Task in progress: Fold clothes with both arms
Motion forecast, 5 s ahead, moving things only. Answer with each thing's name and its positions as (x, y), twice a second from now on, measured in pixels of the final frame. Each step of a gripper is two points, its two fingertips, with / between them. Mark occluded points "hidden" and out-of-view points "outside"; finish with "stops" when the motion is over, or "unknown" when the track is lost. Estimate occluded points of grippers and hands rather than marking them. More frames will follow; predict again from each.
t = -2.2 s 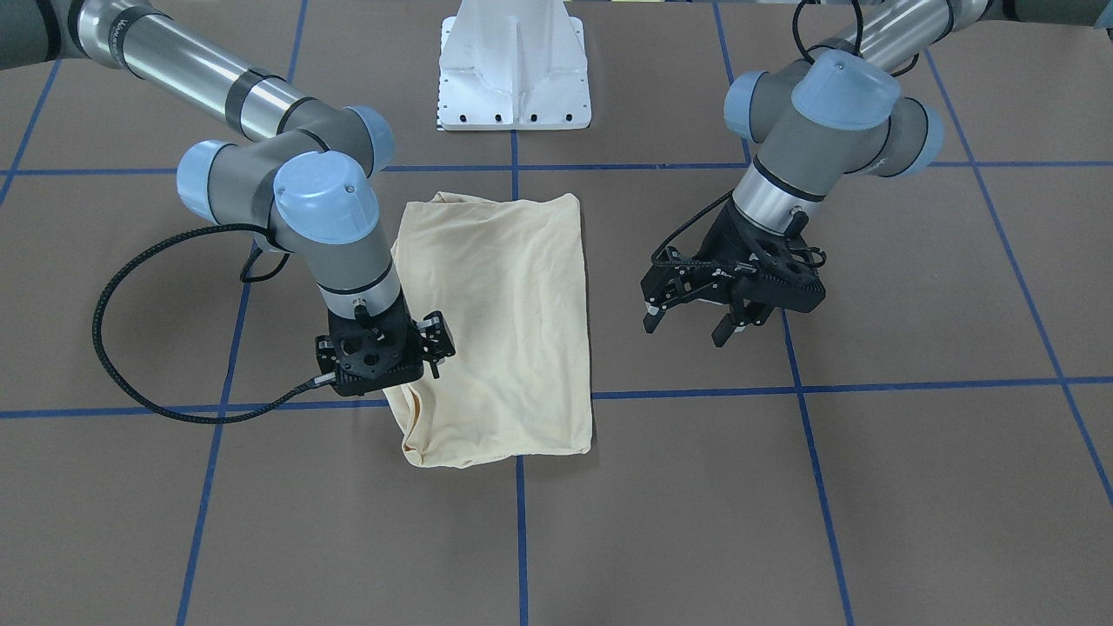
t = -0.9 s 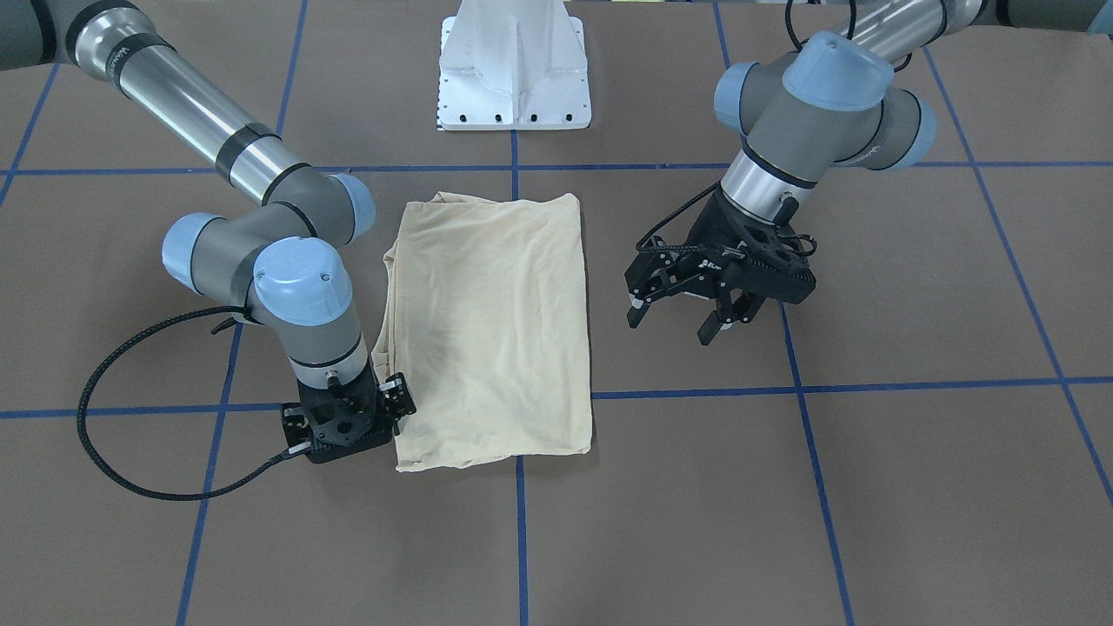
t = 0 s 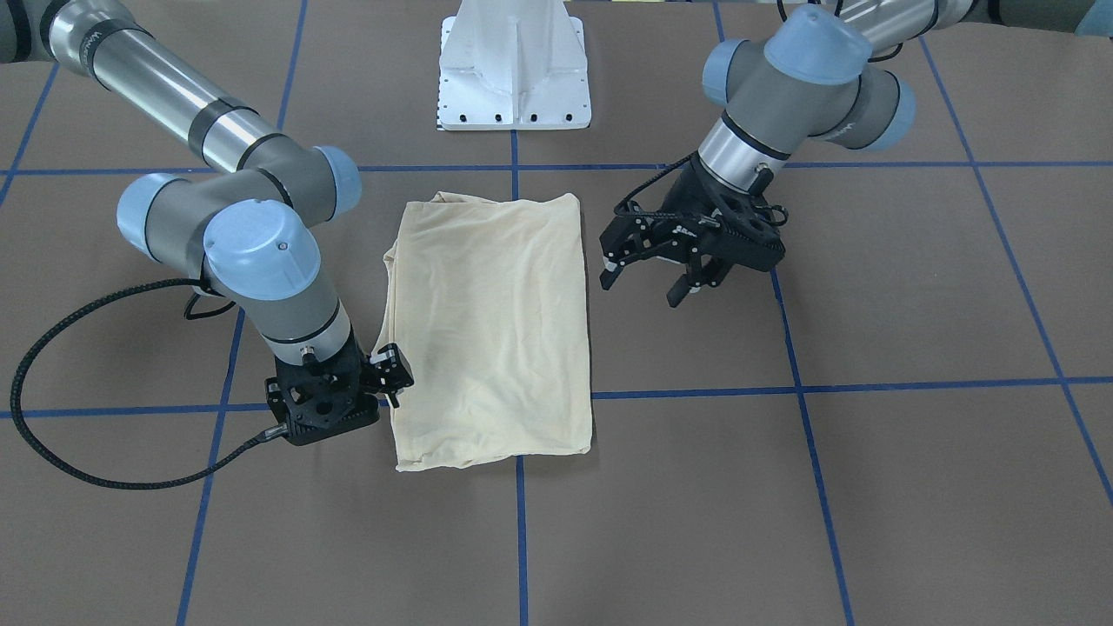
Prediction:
robot's left gripper: (664, 301)/(602, 285) (596, 231)/(543, 219) (587, 211)/(543, 201) (581, 207)/(539, 202) (577, 204)/(538, 200) (577, 204)/(538, 201) (575, 206)/(540, 204) (556, 207)/(545, 207) stops
robot's right gripper: (392, 402)/(322, 424) (396, 330)/(325, 342) (403, 268)/(337, 277) (410, 258)/(345, 266) (411, 259)/(346, 266) (412, 259)/(346, 266) (412, 258)/(347, 266) (412, 256)/(346, 264) (409, 250)/(345, 254) (439, 239)/(382, 229) (462, 218)/(412, 200)

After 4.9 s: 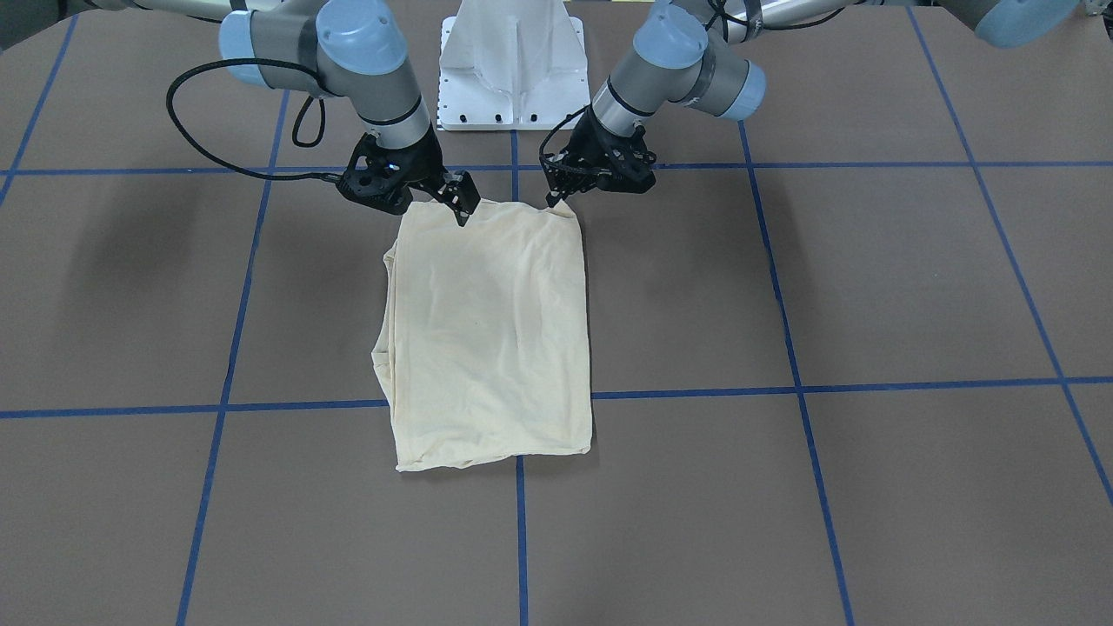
robot's left gripper: (550, 206)/(548, 206) (550, 206)/(549, 206) (550, 206)/(549, 206) (550, 206)/(549, 206) (550, 206)/(549, 206) (551, 206)/(549, 206) (551, 207)/(550, 207) (548, 199)/(547, 199) (536, 161)/(534, 160) (533, 144)/(531, 144) (548, 168)/(547, 168)
robot's right gripper: (462, 222)/(410, 206) (458, 211)/(408, 193) (452, 215)/(402, 198) (451, 218)/(400, 202) (451, 221)/(404, 205) (440, 219)/(418, 212) (434, 216)/(432, 216) (444, 210)/(442, 209) (450, 191)/(448, 190) (437, 180)/(435, 180) (411, 221)/(409, 221)

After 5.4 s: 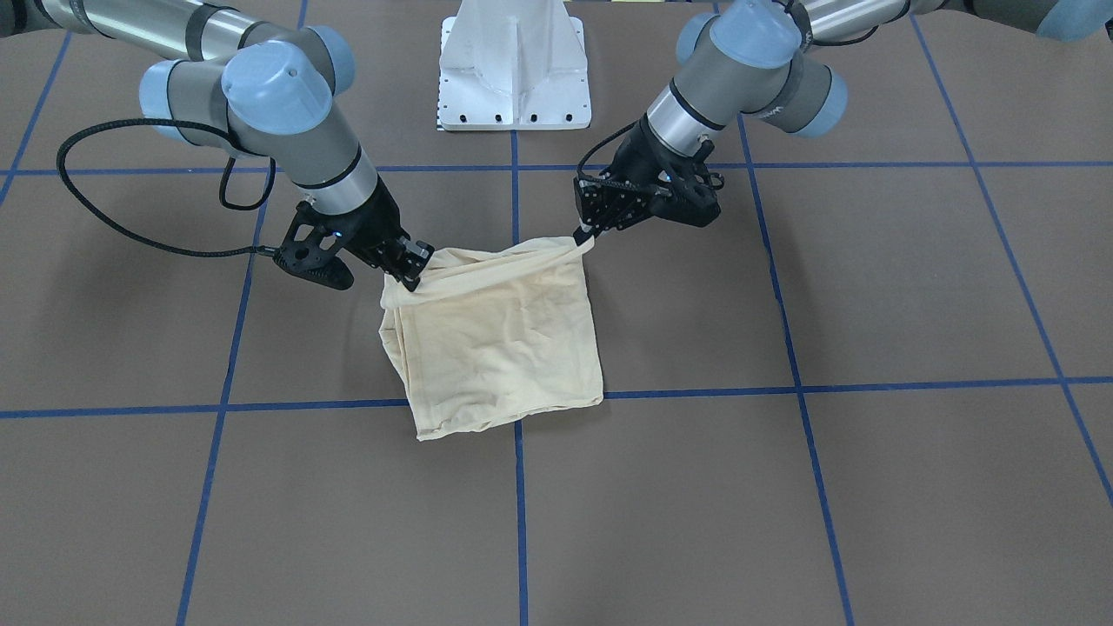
cream cloth garment: (496, 336) (498, 344) (501, 352) stops
robot's left gripper: (578, 246)/(577, 246) (592, 352)/(591, 352) (602, 373)/(600, 373) (591, 375)/(590, 375) (613, 381)/(587, 382) (698, 382)/(649, 385) (771, 376)/(718, 375) (792, 374)/(738, 372) stops
robot's right gripper: (412, 286)/(410, 285) (421, 359)/(419, 358) (427, 396)/(425, 395) (446, 395)/(444, 394) (454, 402)/(438, 396) (463, 398)/(404, 392) (507, 347)/(443, 350) (510, 344)/(448, 355) (514, 396)/(453, 404) (495, 441)/(433, 448) (523, 437)/(454, 448)

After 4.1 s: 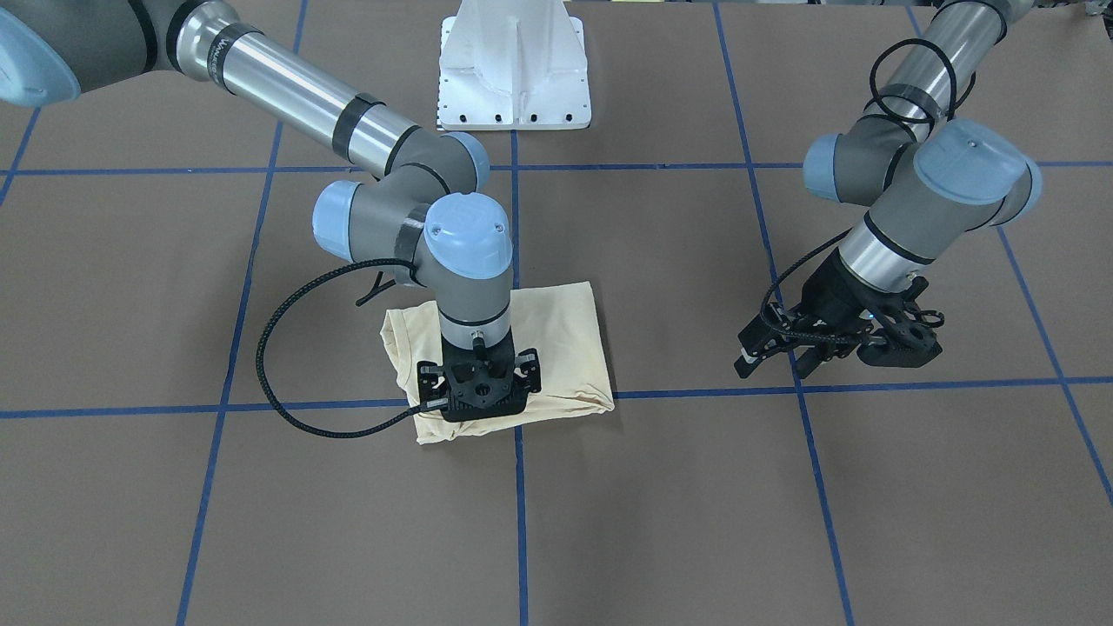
robot's left gripper: (794, 375)/(740, 373) (794, 375)/(740, 374) (794, 375)/(740, 374) (795, 376)/(741, 375) (795, 376)/(741, 375) (795, 376)/(742, 375) (797, 378)/(744, 378) (828, 386)/(771, 381) (924, 385)/(863, 380) (1012, 368)/(943, 359) (1059, 359)/(991, 355)
robot's right gripper: (512, 405)/(450, 413) (495, 443)/(433, 449) (530, 429)/(461, 440) (533, 386)/(466, 398) (529, 385)/(465, 396) (545, 404)/(483, 418) (551, 413)/(488, 429) (542, 417)/(473, 430) (445, 414)/(366, 418) (229, 439)/(139, 439) (5, 451)/outside

